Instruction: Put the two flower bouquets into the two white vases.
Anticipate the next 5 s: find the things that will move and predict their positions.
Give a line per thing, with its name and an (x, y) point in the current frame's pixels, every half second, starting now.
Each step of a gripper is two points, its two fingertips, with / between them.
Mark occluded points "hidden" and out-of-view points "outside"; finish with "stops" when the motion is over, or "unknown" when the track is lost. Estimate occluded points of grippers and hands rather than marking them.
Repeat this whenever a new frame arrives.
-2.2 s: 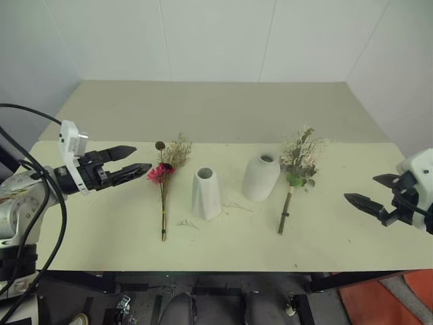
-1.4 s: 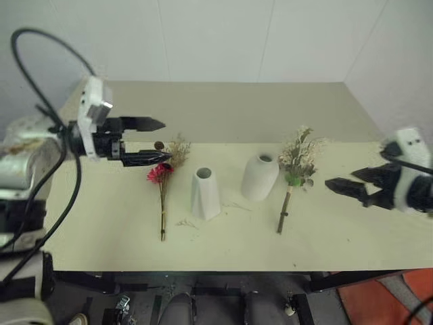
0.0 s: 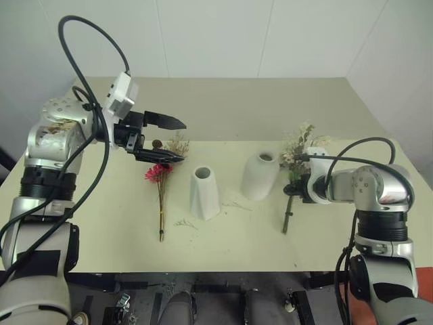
pink rose bouquet with cream sprigs: (298, 168) (312, 115) (338, 43) (326, 46) (318, 55) (309, 65) (303, 77) (293, 103) (289, 121) (291, 124) (292, 125)
left gripper: (187, 127)/(185, 158) (184, 130)/(184, 161) (179, 133)/(179, 162) (173, 135)/(174, 163) (170, 135)/(172, 162) (168, 135)/(171, 162) (167, 135)/(170, 161) (168, 135)/(173, 161) (160, 132)/(168, 155) (150, 150)/(160, 161) (161, 193)/(166, 191)
right gripper: (293, 188)/(285, 190) (307, 139)/(301, 140) (319, 70)/(313, 71) (302, 67)/(295, 66) (294, 86)/(280, 86) (286, 106)/(265, 106) (285, 122)/(253, 125) (286, 134)/(250, 144) (293, 144)/(258, 163) (309, 165)/(286, 194) (318, 185)/(305, 221)

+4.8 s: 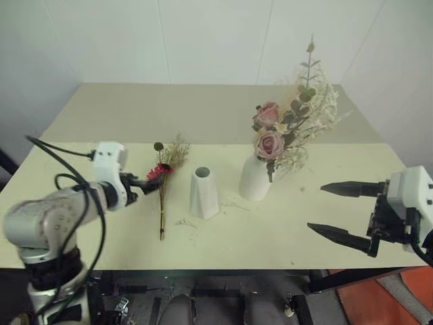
pink rose bouquet with cream sprigs: (292, 125) (295, 125) (300, 125) (302, 125) (302, 125) stops
red flower bouquet with dried grass: (166, 178) (168, 175) (170, 172) (170, 139) (173, 66) (188, 49) (207, 60) (216, 66) (220, 76) (221, 84) (206, 107)
left gripper: (157, 183)/(163, 181) (161, 191)/(167, 191) (162, 189)/(169, 190) (167, 154)/(173, 156) (182, 72)/(186, 75) (202, 68)/(205, 71) (217, 87)/(220, 89) (225, 95)/(228, 98) (223, 114)/(227, 117) (222, 123)/(225, 126) (201, 135)/(202, 145)
right gripper: (320, 188)/(307, 224) (318, 187)/(305, 224) (317, 190)/(305, 228) (315, 196)/(303, 235) (310, 203)/(294, 241) (306, 209)/(288, 245) (304, 204)/(284, 240) (304, 201)/(284, 236) (302, 199)/(282, 236) (304, 194)/(286, 231) (308, 195)/(289, 230)

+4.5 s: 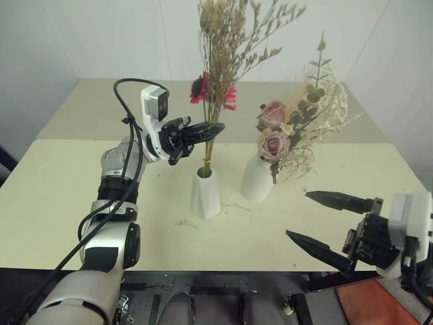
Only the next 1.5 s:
red flower bouquet with dried grass: (221, 84) (206, 107) (192, 129) (181, 148)
left gripper: (222, 123)/(225, 126) (201, 135)/(202, 145) (180, 146)/(178, 165) (150, 160)/(146, 186)
right gripper: (304, 194)/(286, 231) (308, 195)/(289, 230) (311, 195)/(292, 229) (322, 196)/(303, 229)

